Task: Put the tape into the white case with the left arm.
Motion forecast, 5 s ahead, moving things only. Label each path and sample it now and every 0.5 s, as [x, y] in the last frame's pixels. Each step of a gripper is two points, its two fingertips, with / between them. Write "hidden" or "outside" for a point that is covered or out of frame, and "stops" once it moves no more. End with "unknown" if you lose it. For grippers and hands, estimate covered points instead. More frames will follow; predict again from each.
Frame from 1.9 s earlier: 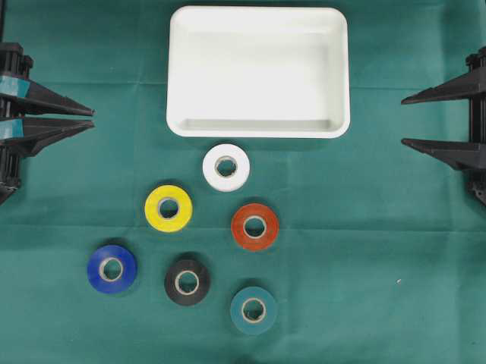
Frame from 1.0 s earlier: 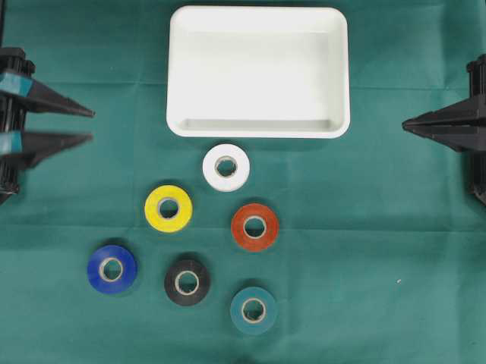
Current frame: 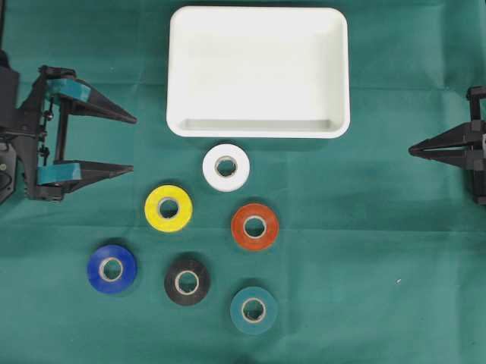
white tape roll: [226, 168] [226, 168] [226, 168] [226, 168] [226, 168] [226, 168] [226, 168] [226, 168] [226, 168] [225, 166] [220, 176]
robot's left gripper: [133, 113]/[127, 175] [140, 125]/[136, 183] [143, 126]/[138, 184] [168, 134]/[165, 189] [203, 153]/[198, 206] [217, 154]/[214, 205] [224, 158]/[221, 207] [228, 155]/[226, 202] [229, 156]/[227, 203] [226, 171]/[226, 185] [223, 183]/[222, 197]

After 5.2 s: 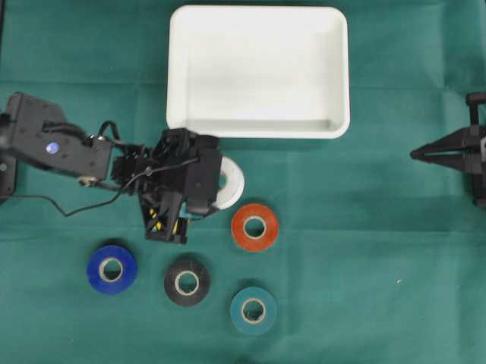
white tape roll: [218, 183] [210, 156] [207, 107] [205, 57] [202, 45] [203, 42] [207, 46] [210, 49] stops
robot's left gripper: [220, 193]/[218, 208] [213, 165]/[212, 179] [207, 99]/[208, 113] [210, 64]/[212, 78] [206, 45]/[208, 58] [205, 43]/[209, 59] [205, 32]/[214, 79] [191, 56]/[196, 107] [166, 100]/[166, 153] [136, 126]/[133, 179] [129, 128]/[125, 180]

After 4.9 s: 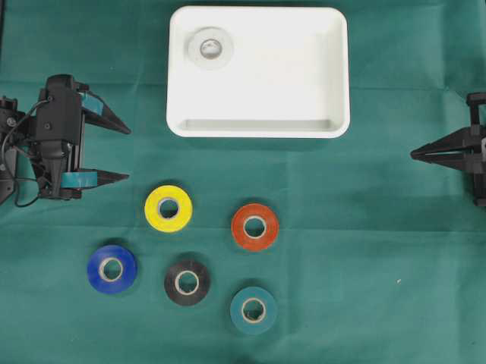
black tape roll: [187, 282] [187, 282] [187, 282] [187, 282] [187, 282] [187, 282] [187, 281] [187, 276] [187, 274] [176, 282] [193, 235]
robot's left gripper: [128, 128]/[125, 180] [132, 146]/[124, 199] [145, 179]/[131, 230] [151, 194]/[133, 244] [183, 223]/[164, 272] [204, 244]/[182, 293] [206, 239]/[186, 285] [207, 245]/[191, 280] [201, 258]/[196, 268] [190, 265]/[184, 277] [204, 218]/[200, 230]

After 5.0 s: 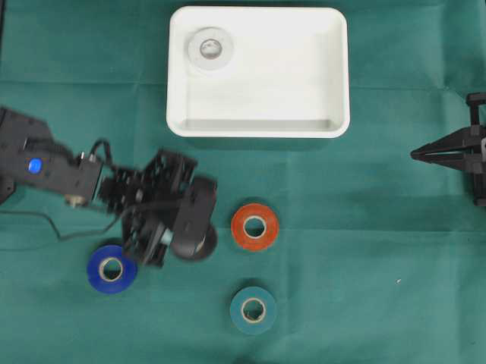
black tape roll: [192, 237] [210, 151] [213, 123] [214, 107] [213, 93] stops
robot's left gripper: [203, 222]/[199, 233] [218, 132]/[216, 144] [221, 88]/[220, 99] [221, 86]/[219, 105] [219, 74]/[214, 122] [193, 88]/[189, 139] [154, 111]/[150, 163] [125, 125]/[119, 177] [117, 125]/[111, 177] [129, 147]/[119, 199] [153, 170]/[139, 221]

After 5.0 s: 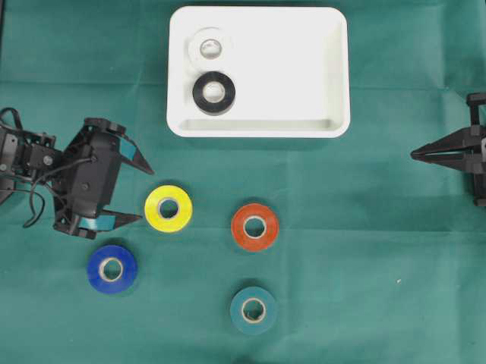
teal tape roll: [254, 310] [254, 310] [254, 310] [254, 310] [254, 310] [254, 310] [254, 310] [254, 310] [254, 304] [244, 311] [243, 281]
robot's left gripper: [153, 170]/[138, 221] [158, 177]/[142, 228] [176, 196]/[157, 246] [219, 220]/[199, 269] [257, 249]/[235, 298] [279, 269]/[257, 316] [278, 277]/[255, 323] [276, 268]/[255, 312] [267, 284]/[262, 294] [258, 294]/[252, 305] [250, 274]/[244, 285]

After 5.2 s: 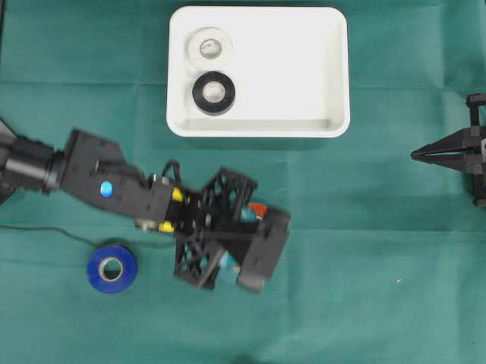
teal tape roll: [245, 261] [251, 179] [257, 120] [261, 100] [263, 100] stops
robot's left gripper: [253, 241]/[248, 253] [258, 161]/[254, 173] [265, 88]/[264, 100] [266, 74]/[265, 86] [268, 58]/[265, 104] [261, 63]/[257, 111] [215, 87]/[209, 137] [166, 106]/[160, 156] [120, 115]/[115, 165] [119, 145]/[107, 194] [118, 155]/[105, 205]

